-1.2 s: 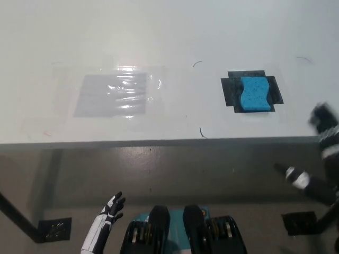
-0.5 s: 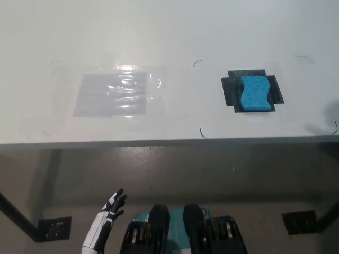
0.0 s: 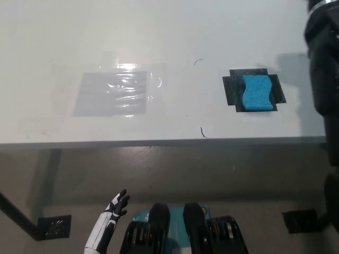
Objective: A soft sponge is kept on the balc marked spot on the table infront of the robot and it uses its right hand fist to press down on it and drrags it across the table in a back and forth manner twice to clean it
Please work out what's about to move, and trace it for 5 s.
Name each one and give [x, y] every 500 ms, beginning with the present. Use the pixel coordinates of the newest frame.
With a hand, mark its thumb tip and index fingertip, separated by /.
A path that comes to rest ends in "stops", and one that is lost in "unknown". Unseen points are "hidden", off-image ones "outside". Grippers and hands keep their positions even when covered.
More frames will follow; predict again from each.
blue sponge: [255, 94] [255, 94] [257, 94] [257, 95] [256, 96] [211, 103] [168, 112] [197, 108] [260, 97] hidden hidden
right robot hand: outside [224, 38]/[247, 38] [233, 65]/[250, 60] [239, 84]/[255, 76] [238, 86]/[258, 77] [188, 90]/[213, 83] [141, 98]/[169, 91] [173, 96]/[198, 88] [242, 87]/[263, 77] outside outside

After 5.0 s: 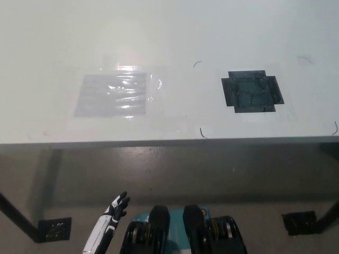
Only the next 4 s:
blue sponge: hidden [290, 99] [257, 99] [246, 99] stops
left robot hand: [126, 192]/[129, 198] [127, 193]/[130, 199] [126, 195]/[129, 201] [126, 198]/[129, 204] stops
right robot hand: outside [273, 79]/[300, 80] [244, 86]/[265, 79] [231, 81]/[256, 65] [245, 71]/[276, 36] [262, 125]/[293, 79] [246, 225]/[278, 174] [236, 239]/[261, 189] [234, 234]/[256, 183]

